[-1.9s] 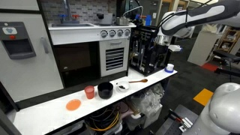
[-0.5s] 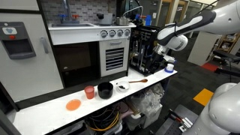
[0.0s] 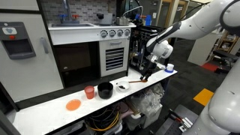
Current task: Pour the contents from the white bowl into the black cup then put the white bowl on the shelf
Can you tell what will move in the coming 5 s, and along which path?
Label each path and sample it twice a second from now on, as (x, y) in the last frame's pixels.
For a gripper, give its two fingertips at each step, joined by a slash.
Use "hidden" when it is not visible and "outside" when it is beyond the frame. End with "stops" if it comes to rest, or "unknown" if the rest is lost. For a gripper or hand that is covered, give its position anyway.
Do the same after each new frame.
gripper: (146, 80)/(142, 80) (140, 79)/(136, 80) (135, 81)/(130, 81) (132, 81)/(127, 81) (131, 83)/(125, 83) (131, 84)/(126, 84) (129, 84)/(126, 85) stops

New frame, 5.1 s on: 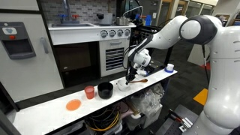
white bowl: (123, 85) (123, 85) (123, 85) (123, 83) (121, 78) (120, 76) (118, 74) (117, 75) (116, 76) (114, 77) (113, 76)
small dark pieces: (122, 86) (122, 86) (122, 86) (121, 84) (120, 79) (119, 77) (118, 75) (117, 76) (116, 78) (114, 79) (113, 78)
gripper: (127, 84)/(127, 84) (127, 84)/(127, 84) (127, 84)/(127, 84) (127, 82)/(126, 82) (126, 76)/(125, 76) (124, 72)/(124, 73) (122, 70)/(122, 70) (120, 71)/(120, 71) (120, 72)/(120, 72) (118, 72)/(118, 73) (116, 70)/(116, 71)

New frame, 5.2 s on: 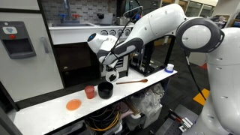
gripper: (115, 70)/(115, 70) (114, 70)/(114, 71) (113, 70)/(113, 71) (111, 69)/(111, 70) (111, 70)/(111, 70) (110, 70)/(110, 70) (107, 69)/(107, 69) (105, 69)/(105, 70) stops

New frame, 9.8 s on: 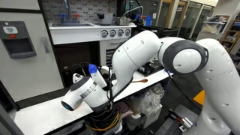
white bowl: (106, 73) (105, 73) (106, 73) (105, 71) (105, 71) (105, 70) (104, 70) (105, 69) (108, 66) (110, 65) (110, 66)
gripper: (100, 67)/(101, 67) (99, 68)/(99, 69) (100, 68)/(100, 69) (99, 67)/(99, 68) (99, 67)/(99, 67) (99, 67)/(99, 67) (98, 67)/(98, 67) (97, 67)/(98, 67) (102, 62)/(103, 62) (105, 59)/(105, 59) (106, 61)/(107, 62)

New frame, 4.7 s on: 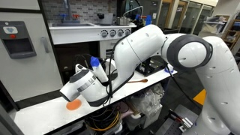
white bowl: (110, 65) (110, 66) (111, 68) (111, 68) (110, 67) (109, 67) (103, 68) (96, 66) (89, 64) (87, 63) (89, 64)
gripper: (105, 59)/(106, 60) (108, 63)/(108, 63) (109, 62)/(109, 62) (112, 59)/(112, 60) (113, 59)/(113, 60) (113, 59)/(113, 60) (110, 62)/(109, 62) (103, 62)/(103, 62) (97, 62)/(96, 62) (95, 63)/(94, 63) (97, 65)/(96, 65)

